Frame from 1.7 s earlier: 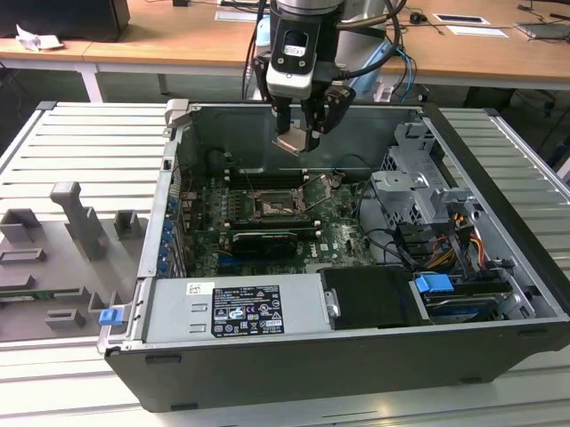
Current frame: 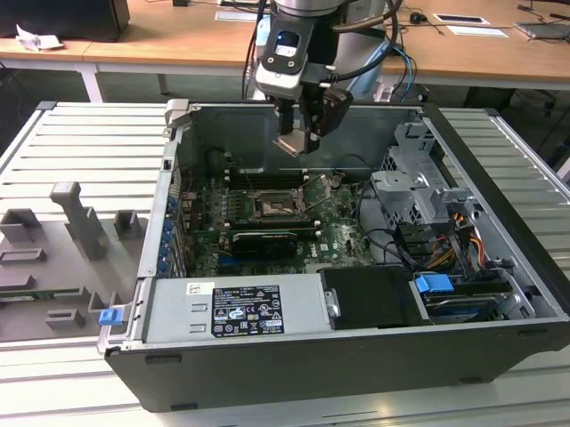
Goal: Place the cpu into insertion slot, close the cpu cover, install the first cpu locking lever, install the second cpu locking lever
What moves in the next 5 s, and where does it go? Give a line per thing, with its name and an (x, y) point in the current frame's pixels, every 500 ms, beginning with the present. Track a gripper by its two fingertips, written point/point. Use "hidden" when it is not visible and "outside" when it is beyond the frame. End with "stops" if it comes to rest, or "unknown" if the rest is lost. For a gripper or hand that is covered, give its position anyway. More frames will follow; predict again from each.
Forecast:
gripper: (309, 155)/(287, 139) (309, 156)/(288, 140) (309, 157)/(289, 140) (308, 158)/(291, 141) (308, 160)/(292, 142) (307, 161)/(293, 142) (307, 162)/(293, 143) (307, 163)/(293, 145) stops

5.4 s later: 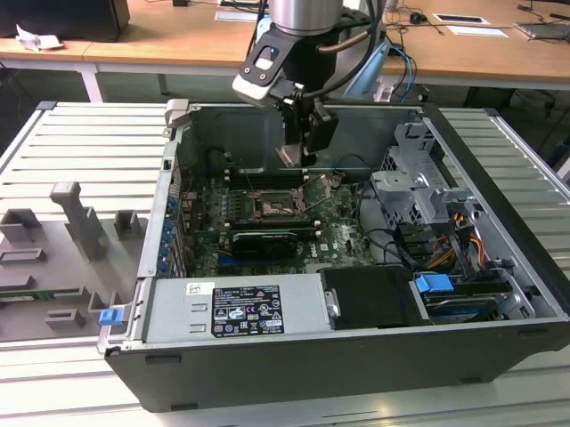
silver cpu chip: (291, 155) (291, 156) (291, 157) (291, 158) (291, 161) (290, 163) stops
gripper: (306, 169)/(293, 150) (306, 170)/(293, 151) (306, 171)/(293, 152) (305, 172)/(293, 154) (305, 174)/(293, 155) (305, 176)/(293, 157) (304, 177)/(293, 158) stops

